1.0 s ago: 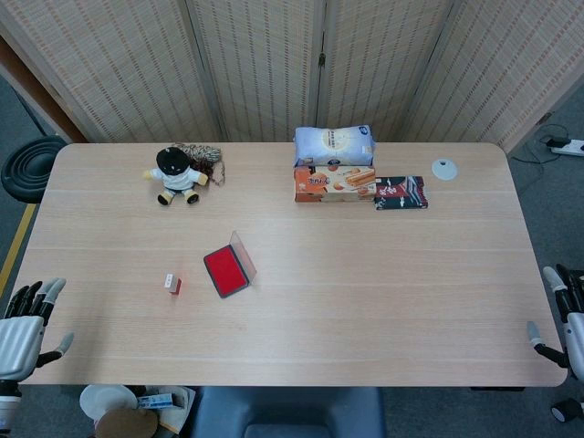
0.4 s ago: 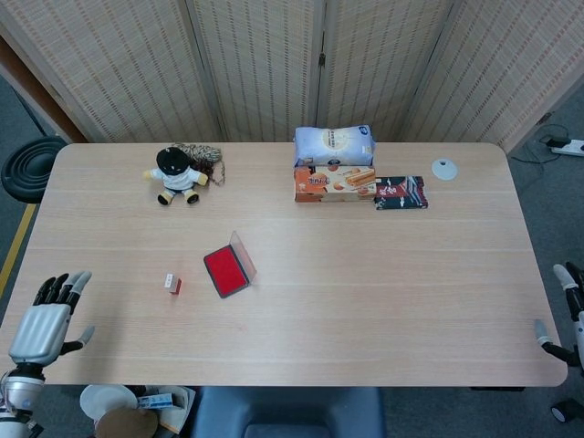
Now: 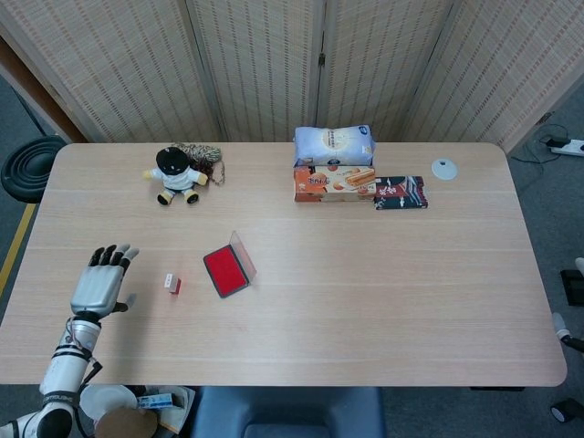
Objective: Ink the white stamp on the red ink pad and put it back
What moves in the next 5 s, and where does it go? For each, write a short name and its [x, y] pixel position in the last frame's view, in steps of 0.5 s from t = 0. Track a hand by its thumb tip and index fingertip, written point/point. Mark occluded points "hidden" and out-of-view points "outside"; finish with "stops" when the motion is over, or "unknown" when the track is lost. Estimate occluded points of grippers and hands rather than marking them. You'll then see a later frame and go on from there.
white stamp with red base: [172, 284] [172, 284] [172, 284] [172, 284] [172, 285] [172, 284] [178, 277] [183, 272] hidden hidden hidden
left robot hand: [134, 296]/[137, 250] [162, 297]/[165, 262] [169, 295]/[172, 265] [170, 293]/[173, 266] [169, 292]/[171, 268] [170, 290]/[171, 269] [176, 284]/[177, 264] [189, 278]/[191, 258] [205, 276]/[211, 256] [217, 274]/[224, 255] [221, 275]/[228, 256]
right robot hand: [556, 315]/[579, 260] [560, 316]/[582, 259] [563, 318]/[582, 261] [565, 317]/[582, 261] [564, 316]/[582, 261] [564, 315]/[582, 260] [565, 314]/[582, 258] [569, 312]/[582, 256] [573, 312]/[582, 256] [578, 314]/[582, 259] [579, 316]/[582, 260]

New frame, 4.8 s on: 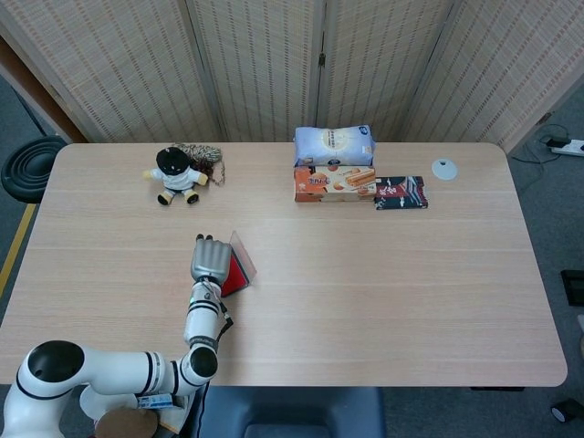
white stamp with red base: hidden hidden hidden hidden [182, 280] [178, 282] [175, 286] [175, 289] stops
left robot hand: [222, 274]/[228, 255] [221, 276]/[227, 257] [221, 279]/[228, 259] [202, 282]/[208, 260] [185, 287]/[187, 264] [176, 290]/[178, 267] [172, 293]/[174, 271] [172, 297]/[174, 275] [172, 297]/[174, 276] [172, 298]/[174, 275] [173, 300]/[177, 266]
right robot hand: [579, 316]/[582, 260] [579, 317]/[582, 261] [578, 317]/[582, 262] [575, 317]/[582, 261] [573, 317]/[582, 262] [570, 318]/[582, 262] [566, 318]/[582, 262] [563, 320]/[582, 264] stops

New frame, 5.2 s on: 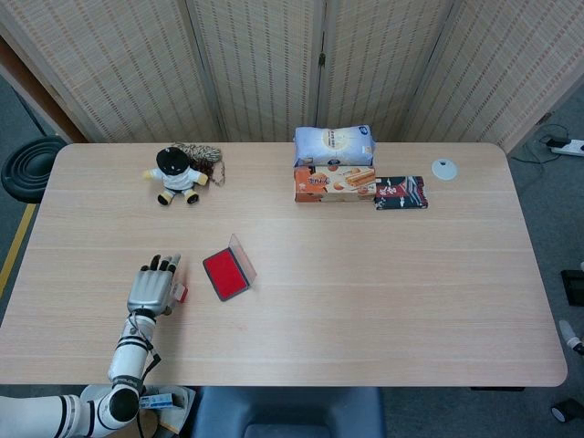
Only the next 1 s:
left robot hand: [173, 300]/[178, 255] [147, 301]/[147, 249] [77, 321]/[58, 267]

